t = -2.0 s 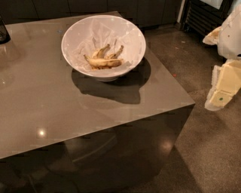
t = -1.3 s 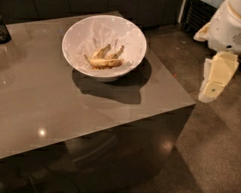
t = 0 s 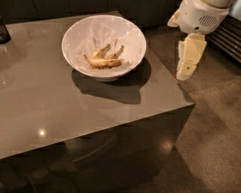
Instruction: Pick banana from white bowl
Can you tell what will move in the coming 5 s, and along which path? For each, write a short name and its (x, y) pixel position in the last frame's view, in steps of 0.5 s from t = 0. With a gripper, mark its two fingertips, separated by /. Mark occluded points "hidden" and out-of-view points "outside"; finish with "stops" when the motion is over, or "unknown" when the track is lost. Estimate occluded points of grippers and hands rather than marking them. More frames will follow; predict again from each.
robot gripper: (181, 78)/(169, 25) (167, 66)/(155, 14) (162, 62)/(150, 11) (154, 58)/(143, 8) (146, 55)/(134, 8) (136, 50)/(123, 8) (128, 47)/(117, 12) (121, 48)/(113, 20) (118, 52)/(110, 27) (115, 55)/(108, 33) (112, 58)/(107, 37)

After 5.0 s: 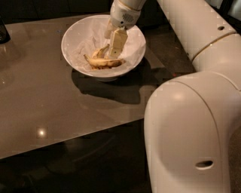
yellow banana with brown end: (104, 63) (104, 63) (104, 63) (104, 63) (104, 63) (104, 63) (104, 63) (104, 63) (104, 63) (106, 59) (108, 56)
robot gripper: (112, 58)/(107, 37) (111, 62)/(106, 42) (111, 64)/(106, 45) (111, 66)/(107, 47) (112, 67)/(107, 50) (112, 67)/(108, 51) (112, 68)/(108, 54) (111, 69)/(108, 56) (111, 68)/(110, 58) (112, 66)/(110, 56) (113, 64)/(111, 54)

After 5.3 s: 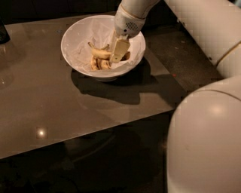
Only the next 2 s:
yellow banana with brown end: (109, 54) (109, 51) (111, 51) (115, 57) (118, 62)
robot gripper: (114, 62)/(111, 52) (114, 60)/(112, 49) (116, 61)/(114, 49) (120, 68)/(117, 56) (122, 74)/(120, 60)

